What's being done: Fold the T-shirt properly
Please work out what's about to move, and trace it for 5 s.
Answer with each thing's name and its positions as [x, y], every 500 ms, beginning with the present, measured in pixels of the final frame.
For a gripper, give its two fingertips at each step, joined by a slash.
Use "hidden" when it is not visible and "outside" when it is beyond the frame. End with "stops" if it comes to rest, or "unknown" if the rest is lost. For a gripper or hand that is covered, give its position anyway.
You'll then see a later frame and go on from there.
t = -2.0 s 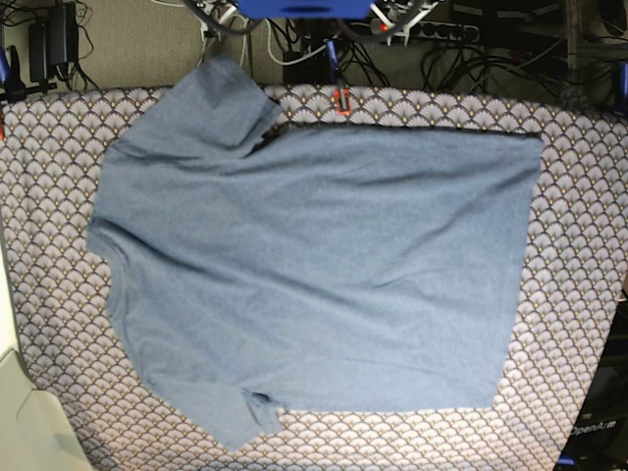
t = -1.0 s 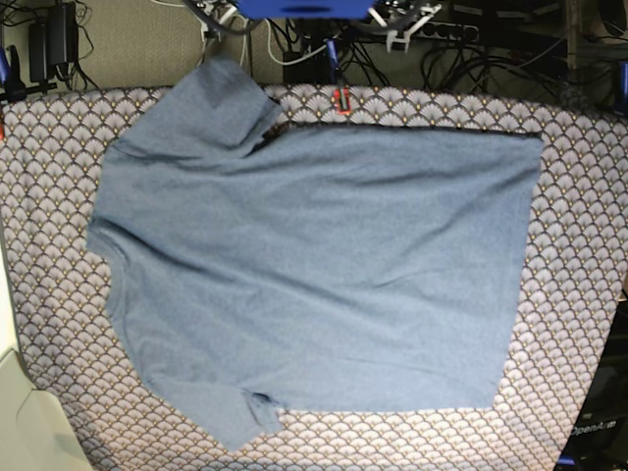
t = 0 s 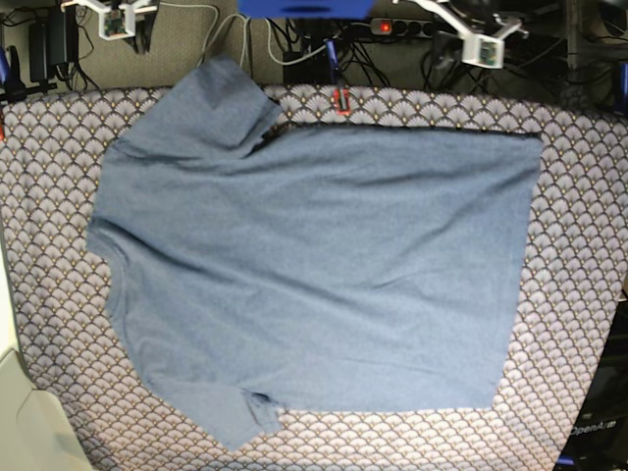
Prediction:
blue T-shirt: [304, 259] [304, 259] [304, 259] [304, 259] [304, 259] [304, 260] [304, 264] [304, 292] [305, 317] [307, 324] [307, 328]
robot's left gripper: [436, 64]/[436, 64] [510, 130]/[475, 132] [510, 145]/[477, 150] [556, 152]/[527, 164] [540, 139]/[516, 154] [532, 153]/[531, 154] [530, 175]/[528, 176] [541, 240]/[539, 240] [538, 295]/[536, 296] [514, 329]/[512, 330] [518, 346]/[517, 347]
robot's right gripper: [148, 48]/[146, 49] [161, 135]/[127, 135] [172, 111]/[148, 103] [206, 121]/[182, 115] [193, 122]/[191, 122] [189, 121]/[187, 121] [178, 138]/[176, 137] [167, 222]/[164, 222] [141, 285]/[139, 284] [165, 313]/[162, 314] [159, 326]/[157, 326]

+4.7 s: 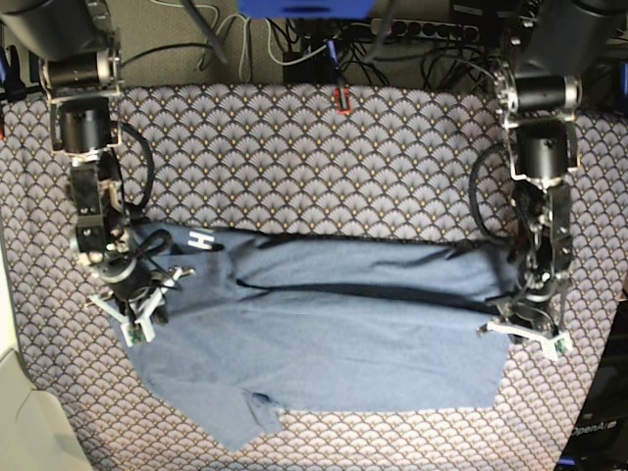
blue T-shirt: [308, 325] [307, 330] [306, 332] [306, 332] [305, 331] [304, 330] [303, 330] [305, 311] [308, 290] [319, 244] [321, 234]
robot's left gripper: [512, 341]/[511, 342] [518, 348]/[516, 349] [534, 331]/[506, 344] [534, 272]/[505, 288] [521, 268]/[493, 285] [501, 277]/[499, 279] [504, 277]/[501, 278] [509, 273]/[506, 275] [517, 232]/[514, 233] [561, 196]/[558, 197] [554, 159]/[551, 160]
robot's right gripper: [165, 320]/[163, 321] [160, 322]/[157, 322] [158, 308]/[137, 314] [158, 287]/[135, 294] [124, 256]/[100, 261] [118, 240]/[95, 243] [124, 234]/[103, 235] [115, 225]/[112, 225] [119, 184]/[116, 185] [124, 134]/[121, 135] [124, 124]/[121, 124]

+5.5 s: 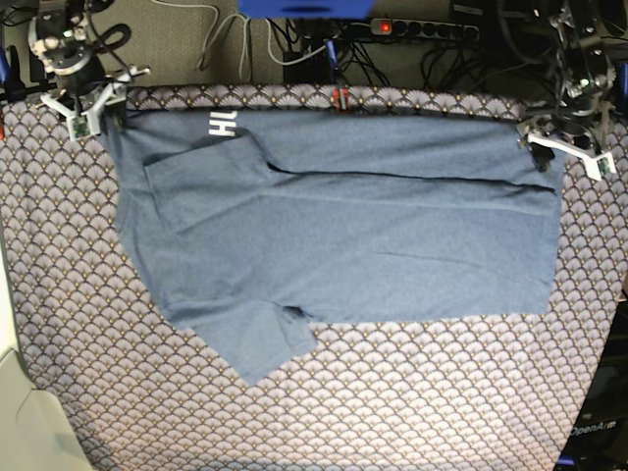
blue T-shirt: [323, 224] [306, 217] [305, 215] [305, 215] [305, 215] [305, 215] [305, 215] [304, 215] [303, 203] [304, 182] [303, 168]
robot's left gripper: [573, 154]/[538, 169] [626, 233]/[591, 254] [620, 254]/[588, 279] [544, 289]/[510, 310] [534, 287]/[508, 303] [524, 292]/[523, 293] [524, 292]/[523, 293] [517, 305]/[516, 306] [540, 270]/[539, 271] [549, 242]/[548, 242] [559, 200]/[557, 200]
robot's right gripper: [124, 121]/[102, 127] [74, 183]/[52, 188] [94, 198]/[73, 205] [141, 268]/[121, 278] [145, 283]/[125, 292] [151, 294]/[132, 302] [163, 299]/[144, 306] [156, 290]/[154, 291] [135, 269]/[132, 270] [120, 218]/[117, 219] [115, 196]/[113, 197]

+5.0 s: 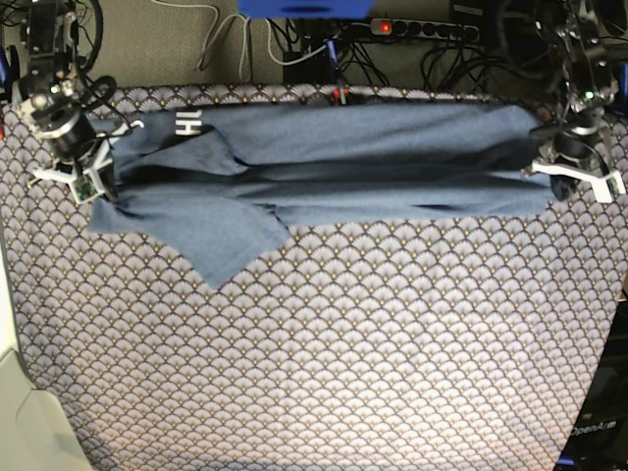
robot's left gripper: [559, 200]/[557, 200] [556, 192]/[554, 192] [549, 200]/[548, 200] [549, 218]/[548, 219] [529, 201]/[528, 201] [530, 173]/[520, 175] [532, 192]/[531, 192] [537, 171]/[524, 173] [543, 164]/[517, 169] [548, 158]/[511, 164] [540, 161]/[502, 163]
robot's right gripper: [115, 196]/[113, 197] [113, 171]/[110, 173] [101, 184]/[98, 185] [99, 188]/[96, 189] [99, 185]/[97, 186] [100, 179]/[98, 180] [102, 180]/[100, 181] [101, 172]/[99, 173] [109, 152]/[91, 161] [47, 180]/[28, 186] [198, 178]/[178, 192]

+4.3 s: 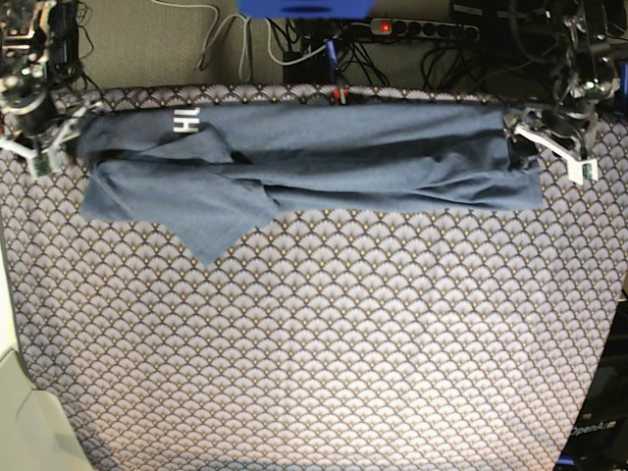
robot's right gripper: [76, 164]/[57, 171] [135, 199]/[114, 212] [265, 167]/[250, 183] [298, 173]/[284, 189] [304, 153]/[291, 169] [301, 167]/[288, 184] [298, 167]/[286, 183] [294, 139]/[292, 141] [282, 117]/[281, 119] [279, 127]/[278, 129] [273, 137]/[272, 139]

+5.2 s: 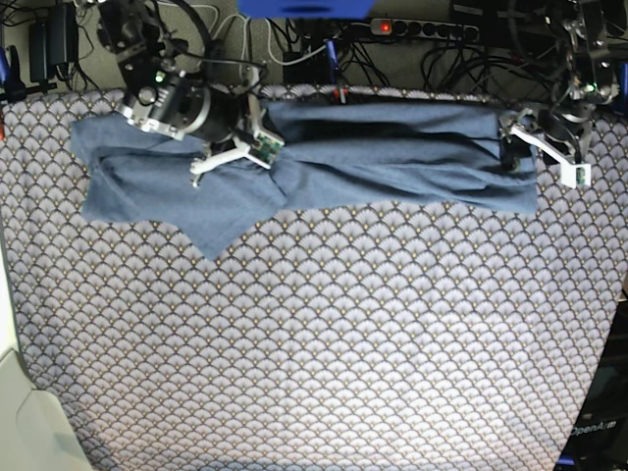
robot's right gripper: [277, 140]/[276, 142] [278, 140]/[277, 142] [280, 131]/[271, 150] [231, 242]/[220, 259] [229, 251]/[217, 263] [203, 261]/[191, 273] [210, 243]/[198, 255] [225, 232]/[213, 244] [215, 221]/[213, 223] [168, 214]/[166, 216] [151, 164]/[149, 166]

